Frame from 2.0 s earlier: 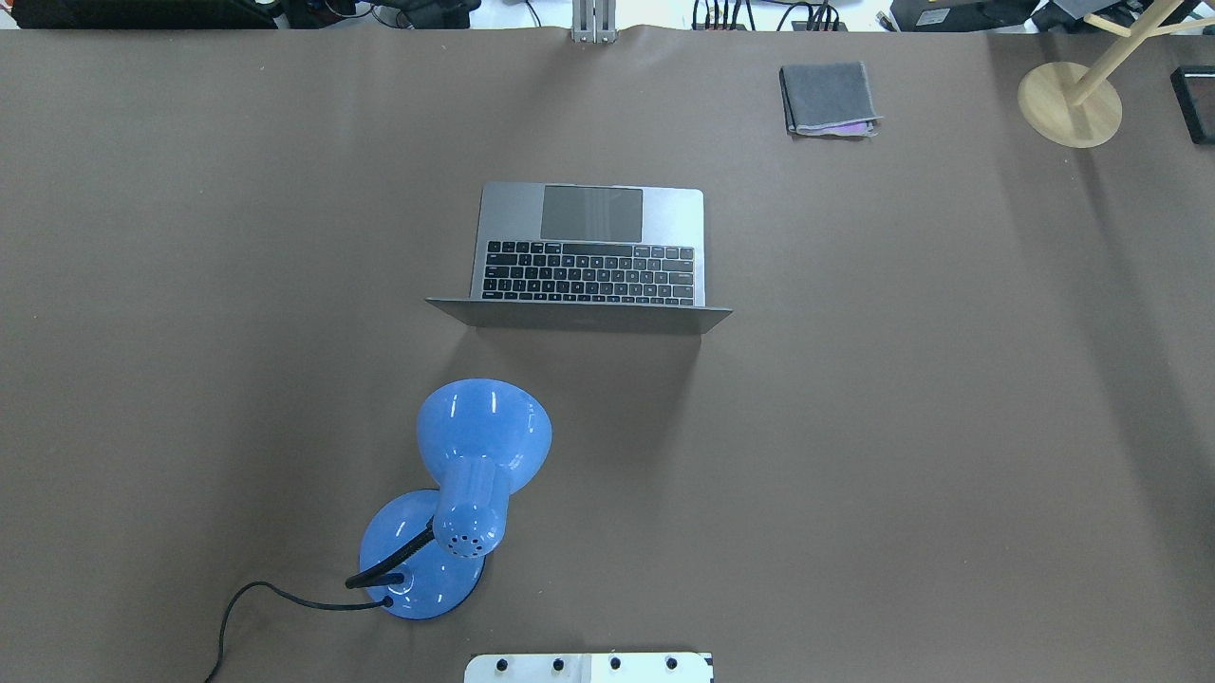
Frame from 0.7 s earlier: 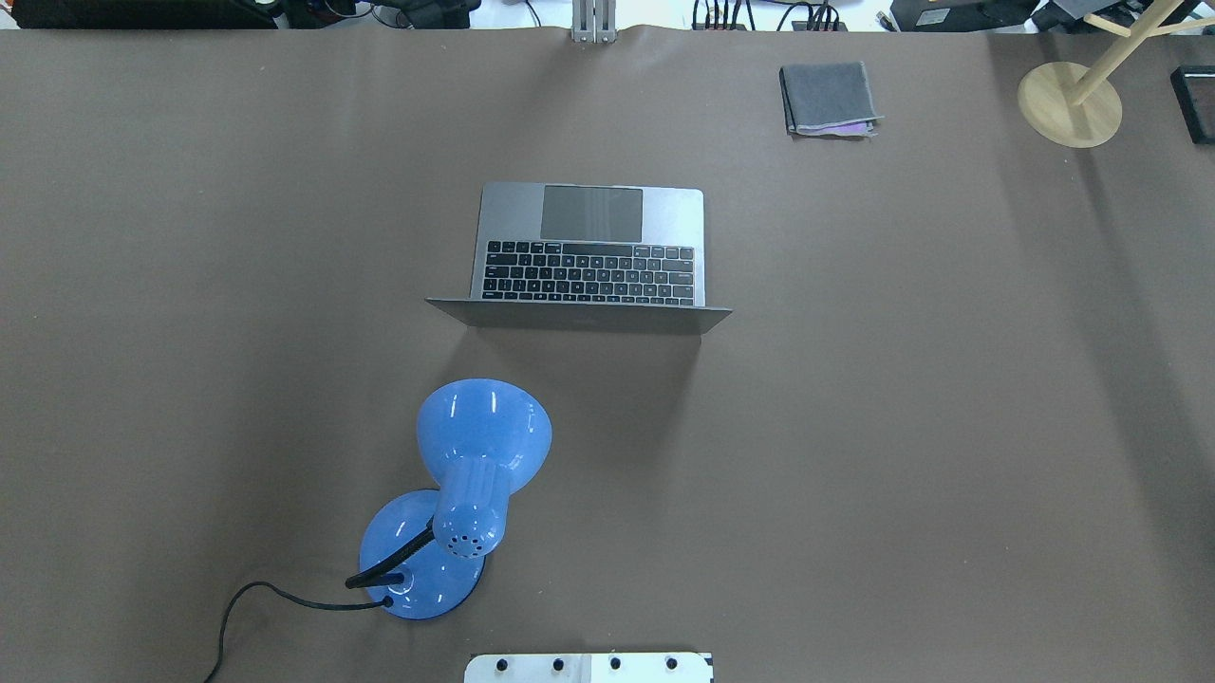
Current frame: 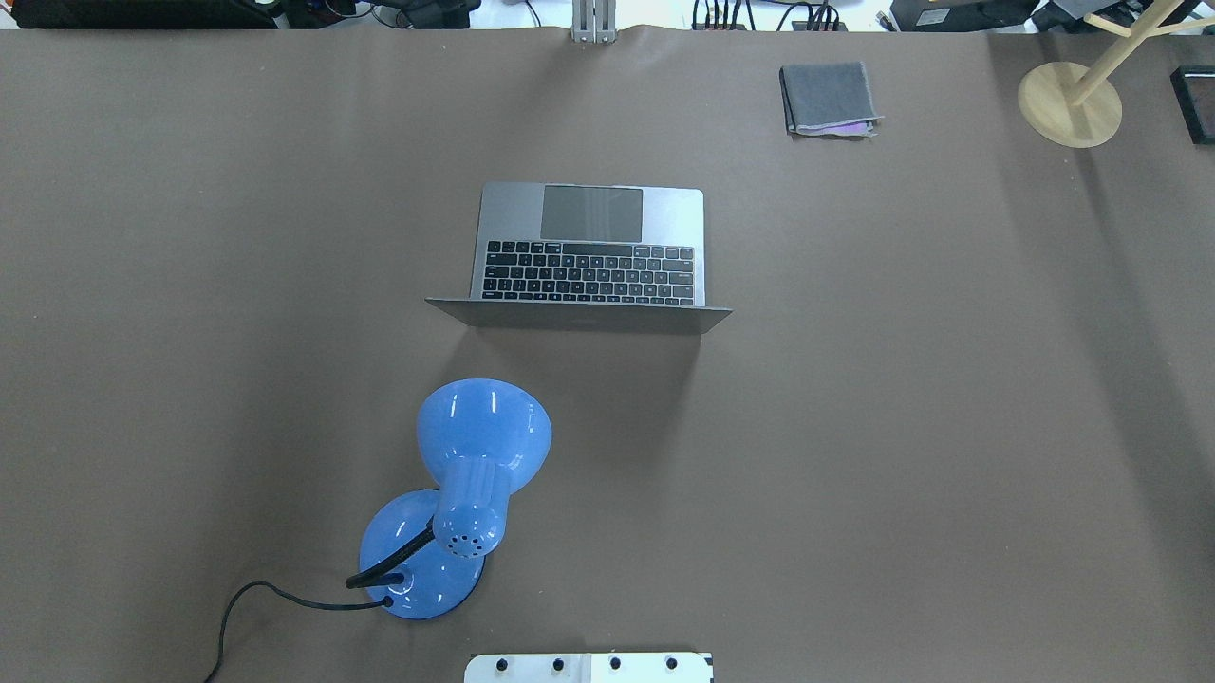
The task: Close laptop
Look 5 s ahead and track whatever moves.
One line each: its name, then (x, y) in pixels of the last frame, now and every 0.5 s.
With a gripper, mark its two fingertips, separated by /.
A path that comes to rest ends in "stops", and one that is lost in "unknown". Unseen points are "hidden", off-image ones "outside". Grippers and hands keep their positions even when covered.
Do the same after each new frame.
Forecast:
robot's left gripper: outside outside outside (150, 311)/(150, 311) (332, 347)/(332, 347) (405, 344)/(405, 344) (436, 337)/(436, 337) (457, 328)/(457, 328) (471, 312)/(471, 312) (481, 284)/(481, 284) (491, 255)/(491, 255)
robot's right gripper: outside outside outside (1120, 305)/(1120, 305) (906, 372)/(906, 372) (766, 410)/(766, 410) (717, 388)/(717, 388) (701, 371)/(701, 371) (700, 363)/(700, 363) (696, 342)/(696, 342) (682, 279)/(682, 279)

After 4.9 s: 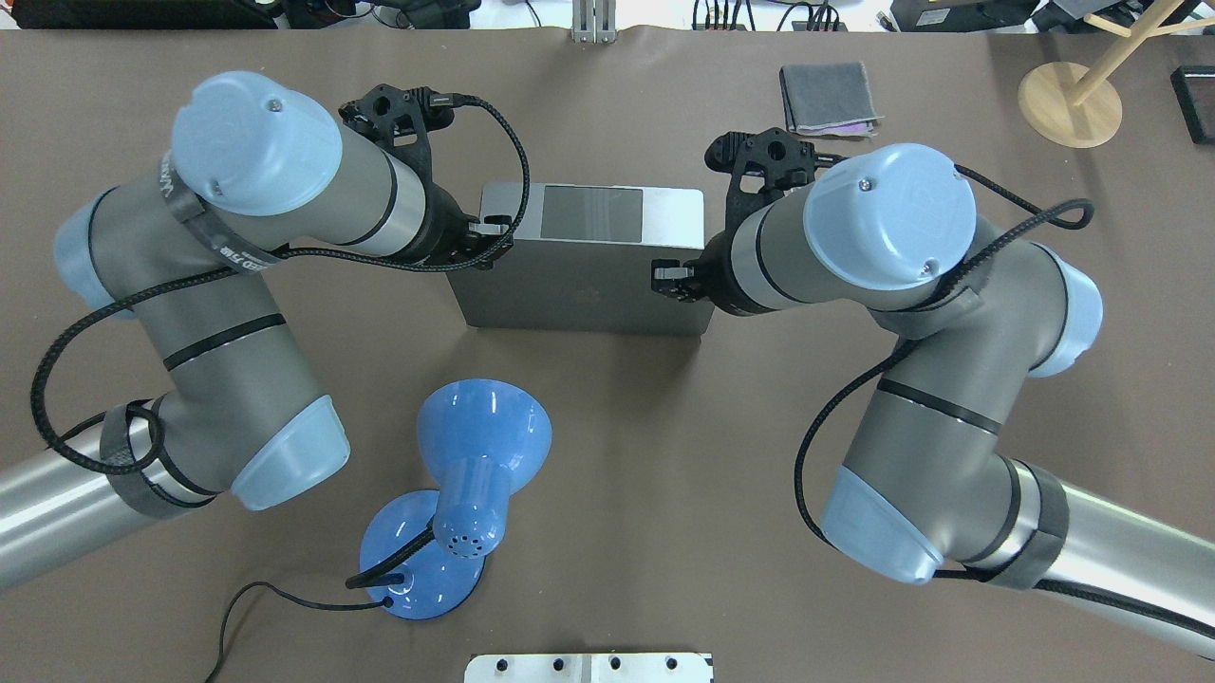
robot's left gripper: (487, 261)/(487, 261) (499, 241)/(499, 241) (507, 213)/(507, 213) (511, 204)/(511, 204) (513, 209)/(513, 209) (513, 212)/(513, 212) (513, 206)/(513, 206) (345, 198)/(370, 194) outside/(49, 235) outside outside
robot's right gripper: (686, 296)/(686, 296) (673, 237)/(673, 237) (656, 204)/(656, 204) (651, 194)/(651, 194) (651, 209)/(651, 209) (649, 219)/(649, 219) (658, 203)/(658, 203) (869, 158)/(869, 158) (1152, 224)/(1152, 225) outside outside

